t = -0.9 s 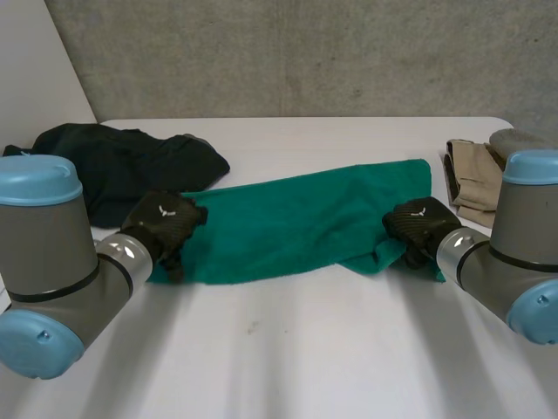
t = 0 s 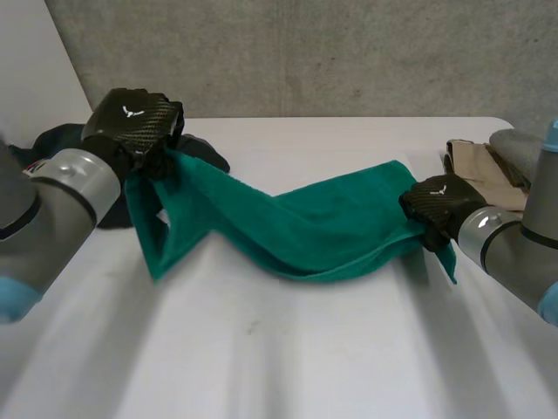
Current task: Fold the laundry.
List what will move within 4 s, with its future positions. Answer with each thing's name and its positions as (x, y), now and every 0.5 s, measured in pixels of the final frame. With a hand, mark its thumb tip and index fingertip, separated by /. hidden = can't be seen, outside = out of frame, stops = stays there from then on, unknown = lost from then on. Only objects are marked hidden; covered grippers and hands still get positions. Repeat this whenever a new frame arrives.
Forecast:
green towel: (292, 223) (301, 239) (305, 239) (305, 238) (305, 234) (299, 127) (294, 176) (294, 205) (298, 226)
left robot hand: (160, 173)/(171, 155) (154, 218)/(166, 204) (157, 283)/(180, 245) (166, 254)/(181, 229) (149, 220)/(156, 196) (92, 91)/(100, 48) (133, 189)/(144, 160) (139, 226)/(153, 203) (119, 256)/(136, 231)
right robot hand: (432, 244)/(418, 224) (412, 264)/(400, 247) (412, 266)/(401, 249) (426, 259)/(415, 241) (468, 228)/(453, 208) (493, 96)/(480, 72) (449, 206)/(434, 186) (452, 257)/(444, 238) (493, 283)/(480, 265)

